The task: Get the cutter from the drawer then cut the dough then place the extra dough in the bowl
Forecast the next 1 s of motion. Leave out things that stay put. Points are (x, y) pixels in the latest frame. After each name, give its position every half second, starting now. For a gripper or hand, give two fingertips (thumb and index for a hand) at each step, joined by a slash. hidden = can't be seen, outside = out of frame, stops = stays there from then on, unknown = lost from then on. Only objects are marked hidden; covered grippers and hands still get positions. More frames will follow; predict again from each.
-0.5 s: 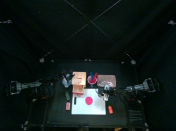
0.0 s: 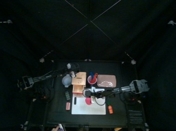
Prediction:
left gripper: (73, 78)/(71, 72) (76, 76)/(75, 70) (77, 75)/(77, 70)
right gripper: (89, 92)/(89, 99) (82, 93)/(82, 100) (81, 94)/(81, 101)
human hand: (56, 130)/(59, 126) (57, 128)/(61, 121) (59, 128)/(64, 122)

